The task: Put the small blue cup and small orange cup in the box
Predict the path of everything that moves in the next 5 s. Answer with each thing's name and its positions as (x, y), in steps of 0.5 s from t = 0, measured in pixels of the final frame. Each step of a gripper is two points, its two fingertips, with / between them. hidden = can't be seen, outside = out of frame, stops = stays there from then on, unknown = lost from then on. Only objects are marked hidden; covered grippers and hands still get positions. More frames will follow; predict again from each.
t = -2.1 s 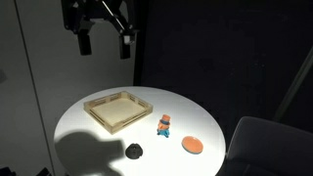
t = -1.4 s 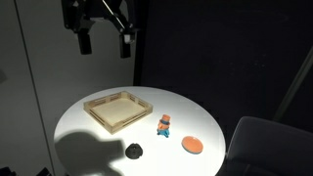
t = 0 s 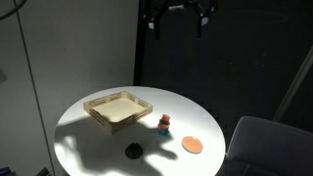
gripper: (197, 40)/(159, 42) (208, 59)/(176, 59) (203, 78)/(175, 76) (200, 80)/(174, 79) (194, 80)/(169, 77) (182, 86)/(160, 82) (177, 102)/(157, 97) (171, 112)/(151, 107) (169, 116)/(151, 113) (176, 114)/(158, 111) (179, 118)/(161, 115)

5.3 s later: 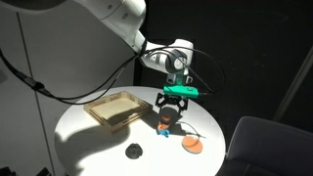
gripper: (178, 117)/(160, 114) (174, 115)/(157, 112) (173, 118)/(156, 115) (172, 120)/(159, 118) (167, 121)/(165, 120) (167, 118)/(167, 118) (171, 117)/(164, 115) (177, 115)/(160, 112) (177, 113)/(161, 110) (176, 113)/(160, 111) (175, 118)/(159, 115)

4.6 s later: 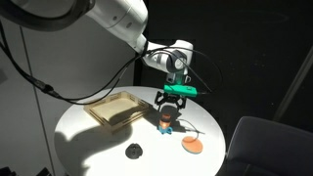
gripper: (176, 114)/(159, 112) (174, 119)/(160, 116) (170, 119)/(165, 118) (169, 118)/(168, 118) (173, 116)/(166, 115) (179, 113)/(162, 110) (177, 110)/(161, 108) (176, 113)/(160, 110) (175, 116)/(159, 113) (173, 119)/(160, 116) (170, 119)/(163, 118)

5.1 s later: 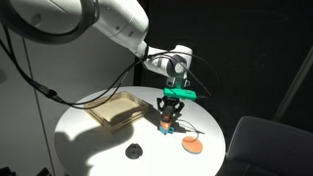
small orange cup: (167, 118) (167, 116) (169, 107) (169, 97) (154, 98) (136, 102) (118, 106) (114, 104) (113, 100) (118, 97) (118, 95)
small blue cup: (166, 122) (167, 120) (168, 112) (168, 102) (154, 103) (136, 107) (118, 111) (114, 109) (113, 106) (118, 102) (119, 101)
gripper: (170, 119)/(163, 118) (171, 118)/(163, 116) (173, 109)/(165, 108) (173, 98)/(165, 97) (163, 89)/(155, 89) (143, 93)/(135, 93) (123, 105)/(115, 106) (115, 105)/(107, 106) (117, 101)/(109, 102) (122, 97)/(114, 98) (124, 94)/(116, 96)

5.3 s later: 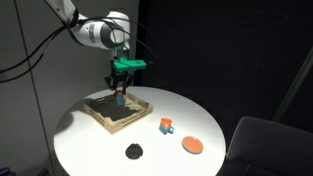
small orange cup: (119, 94) (119, 95) (120, 96) (118, 103) (118, 107) stops
small blue cup: (120, 100) (120, 101) (120, 101) (118, 107) (118, 112) stops
gripper: (124, 94)/(116, 96) (125, 94)/(117, 96) (124, 96)/(117, 97) (122, 103)/(115, 104) (122, 108)/(115, 109) (124, 108)/(115, 109) (127, 105)/(112, 107) (127, 98)/(112, 100) (129, 89)/(113, 90) (125, 89)/(108, 87) (119, 91)/(102, 86)

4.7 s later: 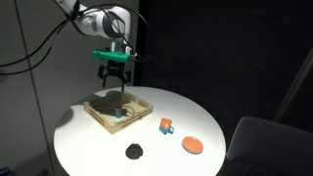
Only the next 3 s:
gripper: (122, 90)/(105, 87) (118, 90)/(102, 85) (118, 87)/(102, 83) (114, 84)/(99, 79) (108, 84)/(94, 77) stops

